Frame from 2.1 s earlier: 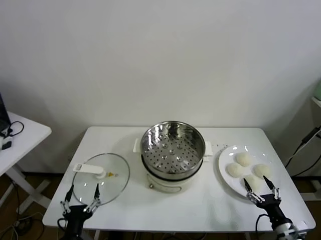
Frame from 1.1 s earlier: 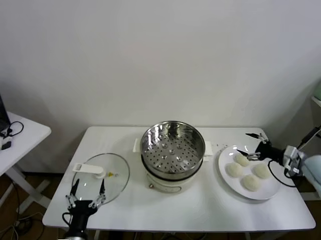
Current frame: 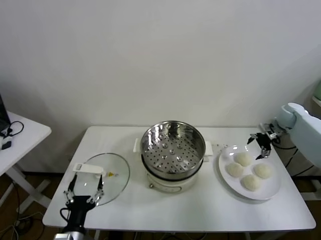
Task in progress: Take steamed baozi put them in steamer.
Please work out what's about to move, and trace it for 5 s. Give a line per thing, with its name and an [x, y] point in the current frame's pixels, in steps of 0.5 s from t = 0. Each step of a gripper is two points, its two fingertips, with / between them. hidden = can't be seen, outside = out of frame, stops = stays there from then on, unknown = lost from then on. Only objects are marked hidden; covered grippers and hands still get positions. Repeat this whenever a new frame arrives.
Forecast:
white baozi: [243, 159] [243, 159] [243, 159] [243, 156] [242, 144] [242, 131] [212, 130] [182, 128] [179, 133] [175, 138] [174, 140]
robot's left gripper: [75, 177]/[100, 176] [74, 176]/[98, 175] [74, 176]/[98, 175] [74, 176]/[98, 175] [73, 177]/[97, 176] [73, 178]/[98, 177] [76, 181]/[101, 181] [75, 181]/[99, 181] [74, 183]/[99, 183] [74, 184]/[99, 185] [75, 185]/[100, 186]
robot's right gripper: [247, 145]/[254, 161] [242, 151]/[249, 166] [240, 152]/[247, 167] [240, 154]/[246, 166] [241, 149]/[247, 162] [234, 123]/[242, 135] [199, 114]/[212, 124] [171, 129]/[187, 134] [165, 136]/[180, 139] [165, 140]/[180, 142] [166, 139]/[183, 141]

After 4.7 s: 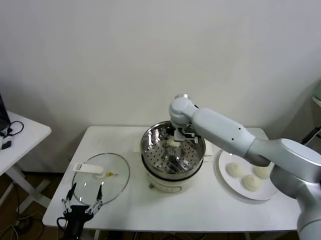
white baozi: [235, 170] [235, 170] [235, 170] [235, 170] [235, 170] [235, 170] [235, 170] [235, 170] [235, 169] [232, 165] [215, 147]
robot's right gripper: [166, 141]/[182, 143] [167, 136]/[185, 139] [189, 120]/[205, 132] [223, 128]/[232, 144] [231, 150]/[238, 167] [235, 159]/[242, 175] [233, 162]/[239, 179] [232, 162]/[238, 179] [233, 164]/[238, 177] [233, 161]/[237, 174] [225, 137]/[228, 150]

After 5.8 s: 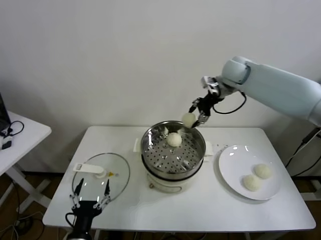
white baozi: [189, 120] [170, 136] [160, 147] [160, 151] stops
white baozi: [251, 182] [251, 182] [251, 182] [251, 182] [251, 182] [251, 182] [251, 182] [251, 182] [251, 182] [251, 182] [249, 176]
robot's left gripper: [82, 180]/[106, 180] [81, 182]/[105, 182] [80, 183]/[104, 183] [79, 183]/[103, 183] [79, 183]/[104, 183] [79, 180]/[103, 180] [75, 175]/[100, 175] [73, 173]/[98, 172] [74, 173]/[99, 173] [75, 175]/[100, 175] [76, 175]/[101, 175]
robot's right gripper: [186, 116]/[189, 130] [162, 135]/[166, 148] [157, 146]/[161, 159] [157, 148]/[161, 161] [156, 147]/[162, 163] [165, 139]/[173, 156] [200, 134]/[210, 151] [239, 151]/[250, 169] [249, 168]/[260, 185] [247, 174]/[257, 192] [246, 176]/[255, 192]

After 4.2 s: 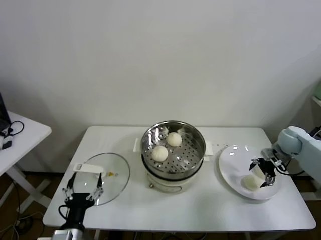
white baozi: [251, 182] [251, 182] [247, 172] [242, 162] [234, 144] [201, 128] [183, 142] [180, 156] [179, 164] stops
robot's left gripper: [74, 174]/[99, 174] [75, 175]/[100, 175] [76, 176]/[100, 176] [76, 177]/[101, 177] [78, 177]/[103, 177] [79, 175]/[104, 175] [78, 177]/[103, 177] [78, 179]/[102, 179] [79, 180]/[103, 181] stops
robot's right gripper: [249, 171]/[259, 188] [246, 175]/[256, 192] [247, 177]/[255, 192] [246, 172]/[254, 187] [227, 139]/[238, 152] [192, 122]/[208, 129] [170, 144]/[188, 144] [169, 161]/[186, 158] [170, 167]/[186, 164] [168, 170]/[186, 165] [167, 167]/[187, 162]

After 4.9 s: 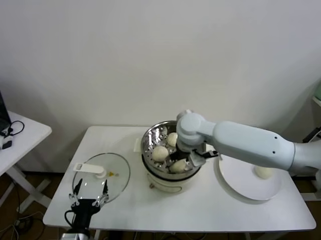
white baozi: [262, 171] [262, 171] [262, 171] [262, 171] [262, 171] [262, 171] [262, 171] [263, 171] [264, 170] [257, 156] [230, 130]
robot's left gripper: [80, 180]/[104, 181] [79, 180]/[103, 180] [79, 177]/[103, 177] [81, 176]/[105, 176] [80, 177]/[104, 178] [80, 178]/[104, 178] [80, 178]/[104, 178] [81, 178]/[105, 179] [80, 178]/[104, 178] [80, 177]/[105, 177] [84, 172]/[109, 172]
robot's right gripper: [167, 169]/[186, 164] [170, 155]/[190, 152] [196, 122]/[214, 135] [232, 123]/[242, 139] [252, 143]/[261, 160] [260, 160]/[269, 177] [260, 165]/[269, 181] [258, 164]/[266, 180] [260, 166]/[267, 179] [259, 157]/[264, 170] [233, 123]/[236, 136]

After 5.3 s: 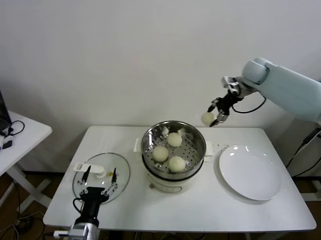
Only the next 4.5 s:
white baozi: [208, 119] [191, 134] [191, 147] stops
robot's right gripper: [211, 114]/[214, 127] [189, 128]/[193, 140] [189, 142]/[193, 155] [189, 144]/[193, 156] [189, 143]/[194, 158] [186, 139]/[190, 154] [185, 127]/[189, 143] [194, 114]/[191, 133] [208, 116]/[197, 132] [235, 128]/[218, 137]

